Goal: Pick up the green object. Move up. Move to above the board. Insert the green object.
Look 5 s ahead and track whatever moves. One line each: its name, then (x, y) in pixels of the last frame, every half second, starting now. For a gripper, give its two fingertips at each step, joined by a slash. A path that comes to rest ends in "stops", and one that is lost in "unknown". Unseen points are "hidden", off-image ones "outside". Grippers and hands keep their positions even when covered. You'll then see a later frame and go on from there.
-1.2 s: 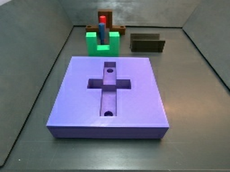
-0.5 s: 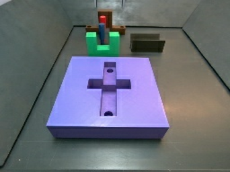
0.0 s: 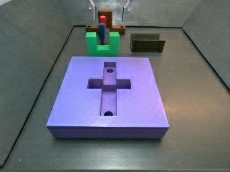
green U-shaped block: (103, 46) (103, 46) (103, 46) (106, 45) (104, 45) (105, 45) (106, 40) (106, 25) (101, 0) (91, 0) (91, 8)
gripper: (123, 20)/(96, 19) (132, 30)/(105, 30) (130, 39)/(105, 39) (123, 41)/(111, 41) (121, 41)/(109, 40) (122, 41)/(110, 41) (124, 40)/(112, 40) (126, 18)/(113, 18) outside outside outside

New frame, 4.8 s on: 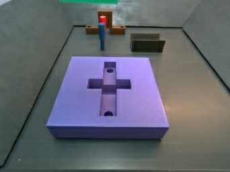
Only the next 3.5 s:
green U-shaped block: (87, 0) (98, 20) (109, 41) (107, 56) (116, 59) (115, 66) (113, 67) (109, 70)
gripper: outside outside (139, 27)/(117, 27) (134, 45)/(115, 45) (145, 49)/(125, 49) (142, 57)/(123, 57) (138, 59)/(119, 59) (134, 64)/(116, 64)

